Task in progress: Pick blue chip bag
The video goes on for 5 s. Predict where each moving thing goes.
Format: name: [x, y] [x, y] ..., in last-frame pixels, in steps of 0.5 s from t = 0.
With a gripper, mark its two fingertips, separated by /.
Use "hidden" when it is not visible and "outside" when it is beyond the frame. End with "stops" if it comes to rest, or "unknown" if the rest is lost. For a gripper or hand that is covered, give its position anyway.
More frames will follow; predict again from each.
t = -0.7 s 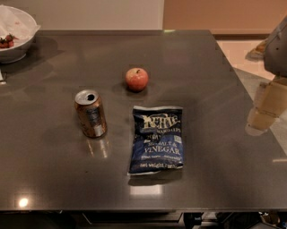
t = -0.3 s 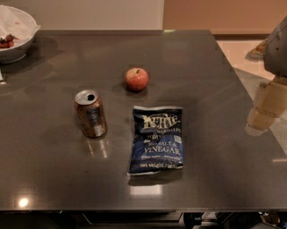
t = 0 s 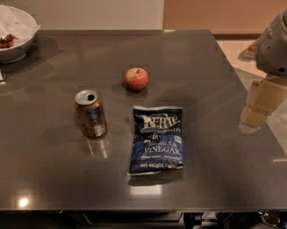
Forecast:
blue chip bag: [157, 140] [157, 140] [157, 140] [157, 140] [157, 140] [157, 140] [156, 141] [154, 142] [155, 135] [160, 125] [167, 114]
robot gripper: [247, 130]/[241, 57] [222, 129]/[221, 62] [200, 133]/[202, 71] [182, 141]/[188, 81] [171, 149]/[177, 91] [160, 157]/[167, 101] [155, 162]/[162, 110] [155, 165]/[160, 119] [157, 154]/[161, 127] [163, 139]/[165, 128] [170, 127]/[172, 118]

